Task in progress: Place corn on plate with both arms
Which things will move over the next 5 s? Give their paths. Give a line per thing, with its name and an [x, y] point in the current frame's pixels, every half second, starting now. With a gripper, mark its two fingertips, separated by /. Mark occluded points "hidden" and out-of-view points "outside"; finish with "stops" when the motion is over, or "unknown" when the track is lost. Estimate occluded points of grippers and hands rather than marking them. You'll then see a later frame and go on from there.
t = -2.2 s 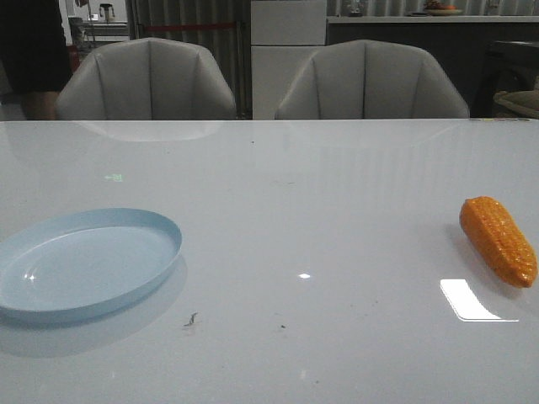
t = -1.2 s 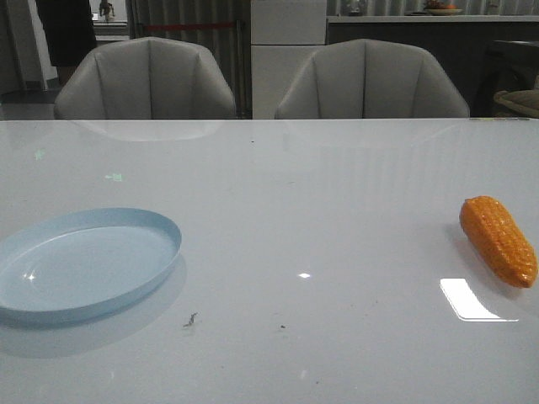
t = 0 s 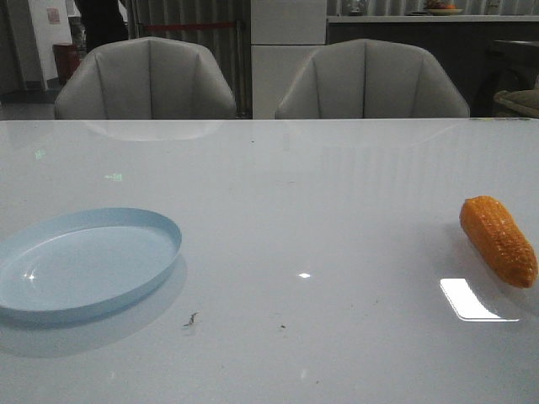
light blue plate: [83, 264] [83, 264] [83, 264] [83, 264] [83, 264] [84, 260] [121, 209] [220, 144] [284, 189] [282, 244] [278, 274]
robot's left gripper: outside outside outside outside outside/[20, 242] outside/[12, 265] [37, 204]/[48, 201] [144, 143]/[153, 138] [215, 164]/[225, 162] [200, 218]/[210, 216] [188, 251]/[221, 248]

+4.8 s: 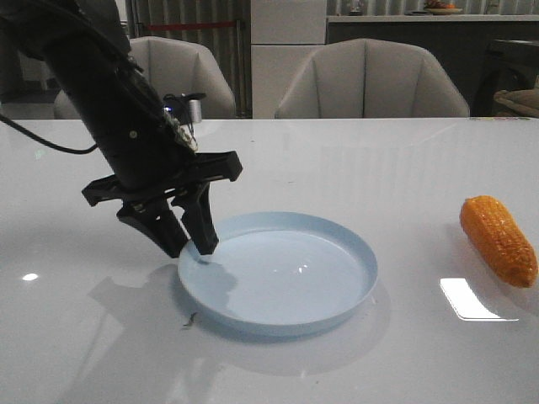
orange corn cob: [499, 241] [499, 241] [499, 241] [499, 241] [499, 241] [499, 241] [481, 222] [381, 152] [310, 215] [296, 251] [296, 251]
robot's left gripper: [188, 258]/[213, 255] [193, 155]/[224, 153] outside outside outside outside outside outside stops
robot's right gripper: outside outside outside outside [486, 184]/outside [458, 239]/[518, 247] [438, 223]/[481, 225] [334, 162]/[368, 156] [262, 236]/[296, 221] [239, 239]/[284, 224] [239, 54]/[294, 60]

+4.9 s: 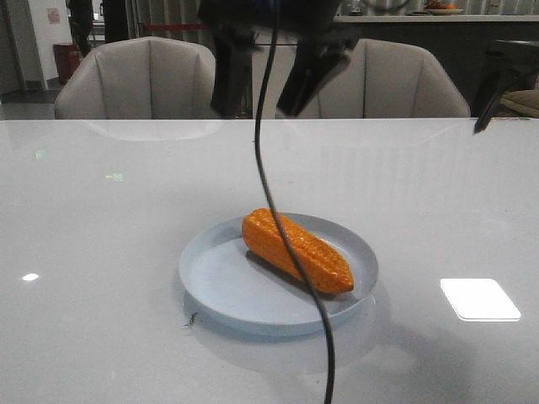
robot's right gripper: [225, 112]/[277, 113] outside outside outside outside outside outside outside outside outside outside

